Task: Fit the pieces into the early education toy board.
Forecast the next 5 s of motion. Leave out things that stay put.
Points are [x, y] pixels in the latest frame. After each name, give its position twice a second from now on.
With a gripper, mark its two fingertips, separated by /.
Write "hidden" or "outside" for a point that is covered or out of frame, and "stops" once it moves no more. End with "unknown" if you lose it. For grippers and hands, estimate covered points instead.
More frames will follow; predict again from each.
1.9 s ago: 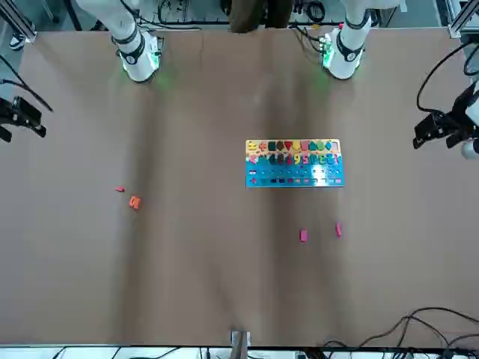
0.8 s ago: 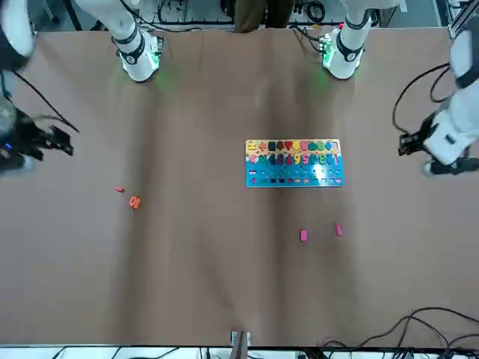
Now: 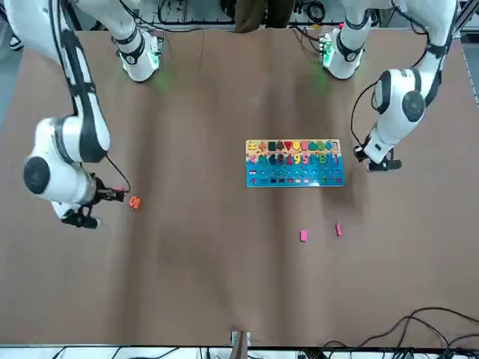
blue and yellow puzzle board: [295, 163] [295, 163] [295, 163] [286, 165] [272, 167] [257, 167] [245, 167] [234, 166] [229, 168] [224, 170] [220, 172]
left gripper: [123, 201]/[125, 194] [137, 217]/[141, 210] [138, 212]/[142, 205] [140, 204]/[144, 198] stops
right gripper: [356, 155]/[359, 162] [347, 156]/[350, 163] [340, 156]/[343, 163] [330, 157]/[333, 164] [316, 161]/[319, 167] [300, 161]/[303, 167] [287, 160]/[290, 166] [276, 159]/[279, 165] [272, 162]/[275, 168] [268, 164]/[271, 170] [268, 176]/[271, 182]

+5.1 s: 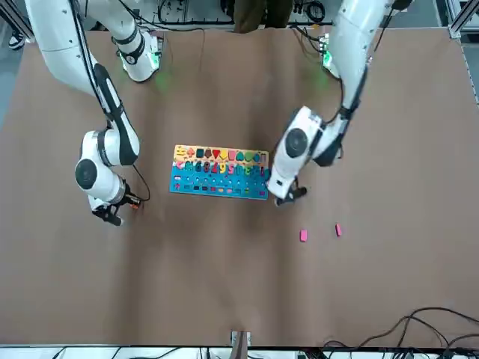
orange number 10 piece: [135, 202] [135, 202] [141, 197] [158, 183] [173, 173] [183, 168] [185, 167] stops
left gripper: [138, 206]/[141, 200] [138, 206]/[141, 200] [145, 200]/[147, 194] [162, 184]/[164, 178] [177, 174]/[179, 168] [186, 169]/[188, 163] [188, 168]/[191, 162] stops
right gripper: [269, 181]/[273, 186] [288, 200]/[292, 204] [299, 217]/[305, 220] [301, 231]/[307, 233] [298, 235]/[306, 236] [297, 235]/[306, 236] [298, 235]/[306, 236] [299, 235]/[306, 236] [299, 235]/[306, 236] [300, 227]/[307, 228] [301, 219]/[308, 221]

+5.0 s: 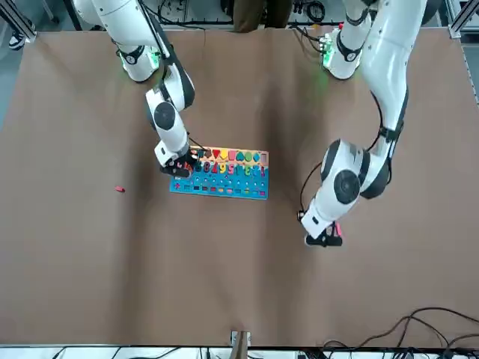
right gripper: [301, 219]/[308, 221] [287, 192]/[293, 194] [261, 169]/[268, 171] [258, 161]/[264, 163] [256, 157]/[263, 158] stops

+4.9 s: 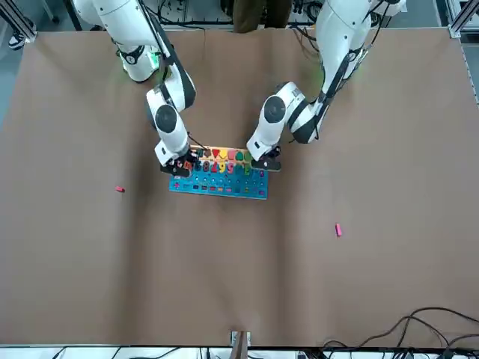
left gripper: [191, 168]/[192, 162] [191, 168]/[193, 160] [184, 167]/[187, 160] [155, 179]/[158, 172] [131, 190]/[135, 183] [128, 194]/[131, 187] [126, 194]/[129, 187] [124, 194]/[127, 186] stops

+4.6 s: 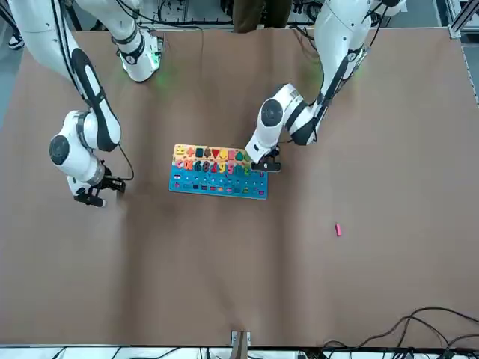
small red minus piece: hidden hidden [120, 189] [120, 189] [120, 189] [120, 189] [120, 189] [120, 189] [129, 182] [143, 179] [159, 177]
left gripper: [123, 192]/[125, 185] [122, 192]/[125, 185] [122, 191]/[124, 185] [122, 191]/[124, 185] [122, 191]/[123, 186] [122, 191]/[123, 186] [122, 191]/[123, 186] [122, 191]/[123, 186] [131, 183]/[133, 179] [146, 180]/[147, 176] [161, 178]/[163, 173]
right gripper: [258, 158]/[265, 159] [258, 158]/[265, 159] [258, 158]/[265, 159] [259, 158]/[265, 159] [259, 158]/[266, 159] [258, 158]/[266, 159] [257, 157]/[266, 159] [265, 165]/[273, 167] [310, 201]/[317, 205] [325, 215]/[332, 219] [331, 222]/[338, 226]

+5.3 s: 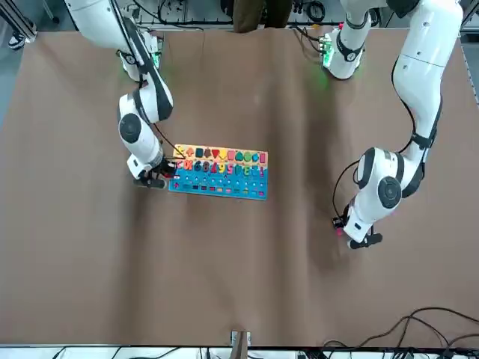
right gripper: [335, 227]/[342, 230] [335, 227]/[341, 230] [336, 228]/[341, 230] [337, 229]/[342, 232] [313, 206]/[317, 208] [282, 177]/[287, 179] [269, 170]/[274, 172] [261, 169]/[265, 170] [257, 169]/[262, 170] stops

